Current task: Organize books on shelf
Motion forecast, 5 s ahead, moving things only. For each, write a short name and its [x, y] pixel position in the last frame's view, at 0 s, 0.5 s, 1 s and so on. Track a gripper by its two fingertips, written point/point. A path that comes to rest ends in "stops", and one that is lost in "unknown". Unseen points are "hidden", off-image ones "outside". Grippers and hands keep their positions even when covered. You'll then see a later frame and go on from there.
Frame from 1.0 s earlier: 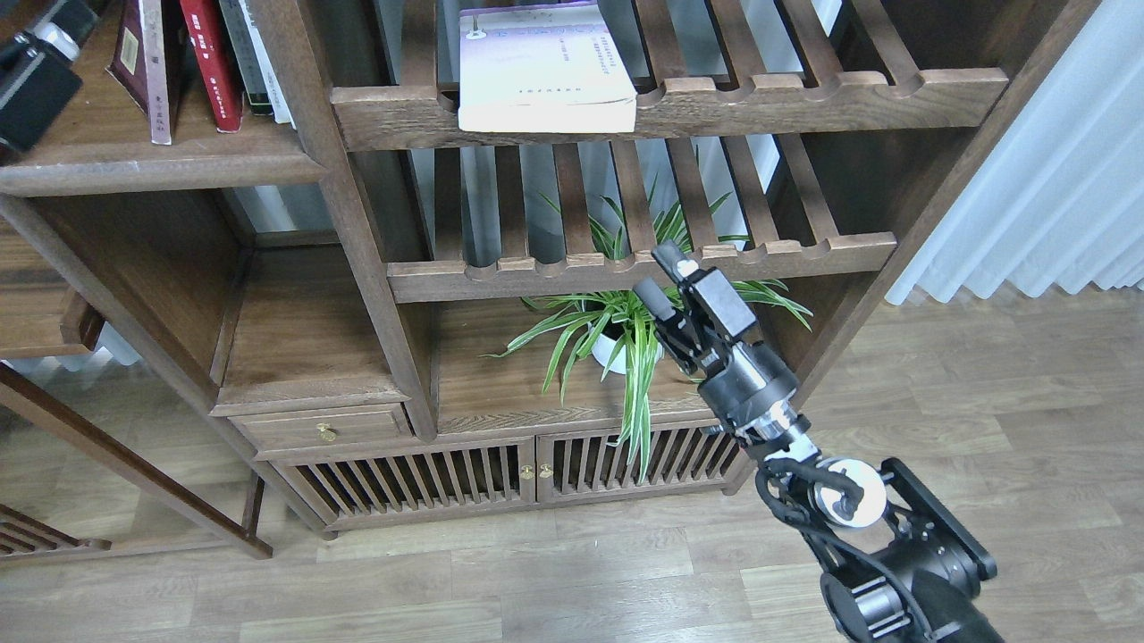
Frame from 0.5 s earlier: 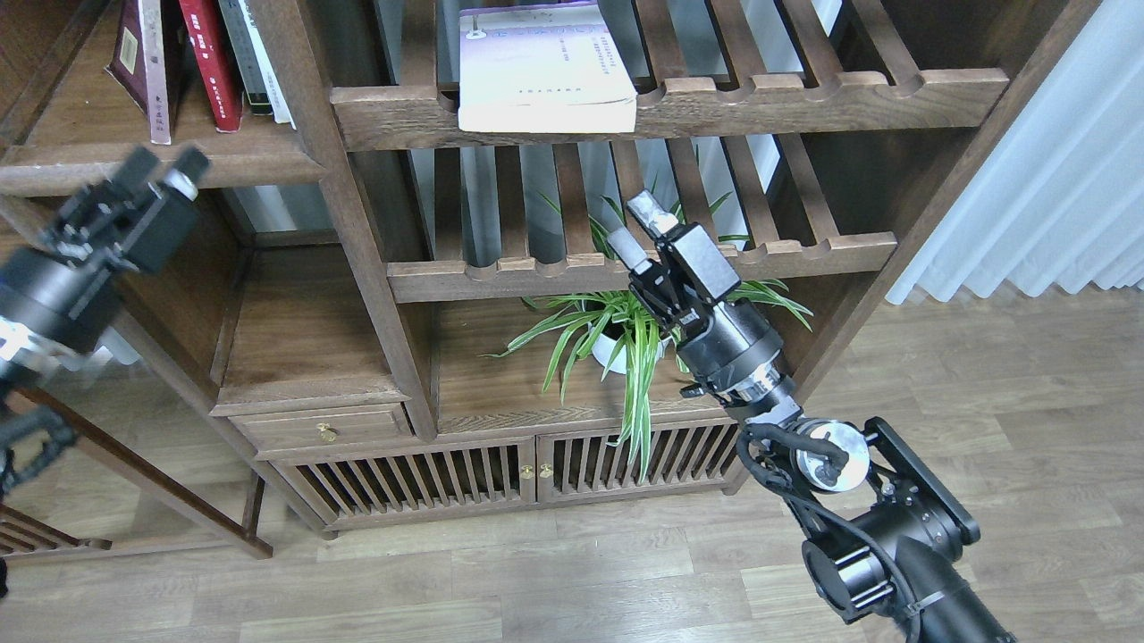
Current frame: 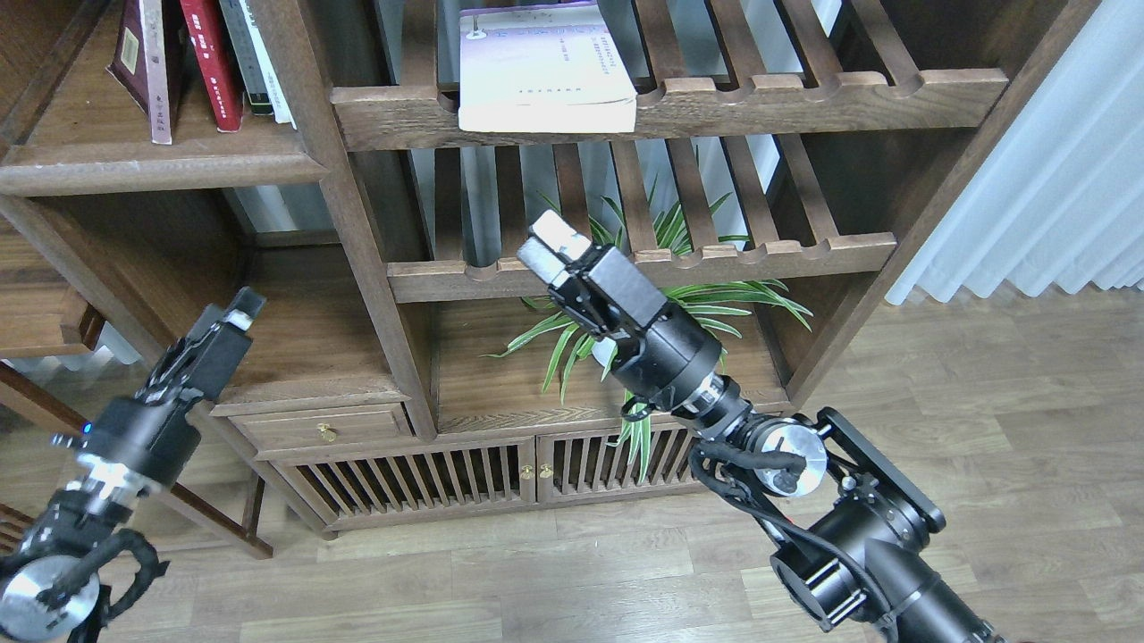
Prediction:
white and lavender book: [543, 66] [543, 66] [543, 66] [543, 66] [546, 65] [536, 74] [542, 96] [609, 241] [597, 388] [536, 414] [498, 437]
robot's left gripper: [215, 264]/[283, 314] [137, 289]/[224, 332] [133, 290]/[221, 332] [131, 288]/[221, 331] [130, 288]/[220, 331] [107, 284]/[204, 327] [78, 311]/[184, 337] [188, 375]/[274, 395] [311, 432]/[384, 457] [326, 380]/[402, 405] [408, 393]/[469, 419]
robot's right gripper: [568, 184]/[494, 257] [513, 176]/[454, 252] [516, 97]/[451, 172] [553, 65]/[484, 125] [558, 54]/[507, 88] [537, 100]/[532, 103] [547, 114]/[545, 116] [611, 322]/[608, 325] [606, 446]/[603, 450] [549, 445]/[546, 449] [490, 473]/[487, 477]

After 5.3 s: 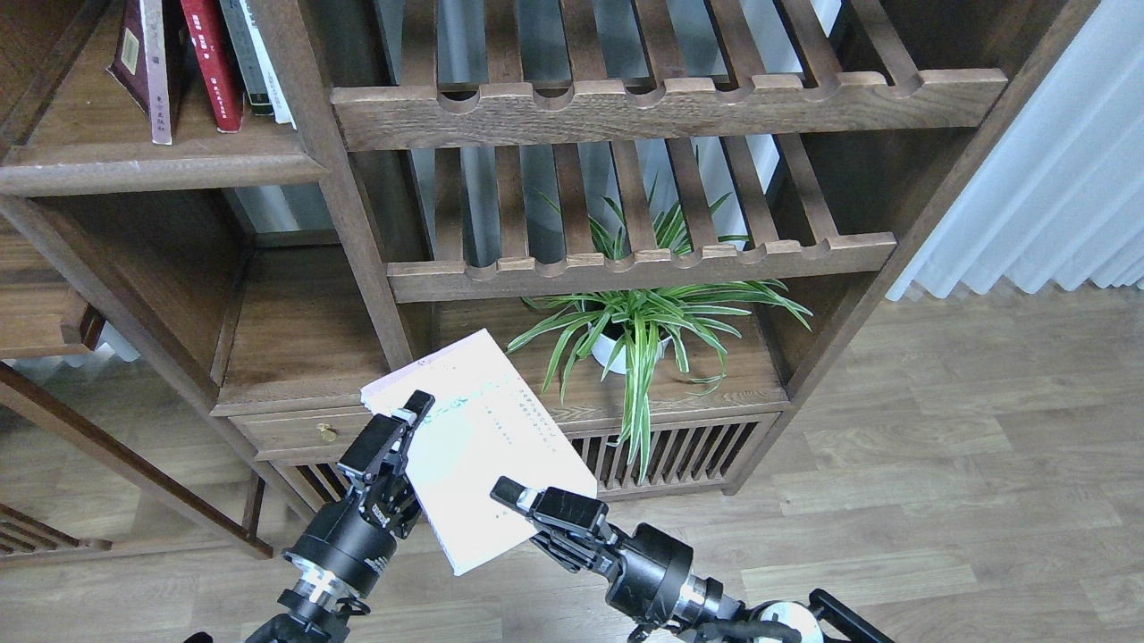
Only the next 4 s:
white and lavender book: [479, 450] [416, 418] [269, 299] [116, 109] [57, 27] [55, 3] [100, 2] [140, 21] [168, 62]
maroon book: [148, 59] [148, 59] [148, 59] hidden [127, 39] [120, 39] [116, 34] [119, 24] [123, 18]
robot's left gripper: [431, 402]/[483, 426] [462, 419]/[463, 419] [230, 254]/[230, 254] outside outside outside outside outside outside
robot's right gripper: [484, 488]/[481, 492] [492, 487]/[468, 527] [518, 484]/[480, 571] [523, 481]/[485, 566] [523, 480]/[485, 565] [529, 469]/[489, 552] [557, 424]/[511, 503] [560, 416]/[514, 494] [578, 381]/[528, 456]

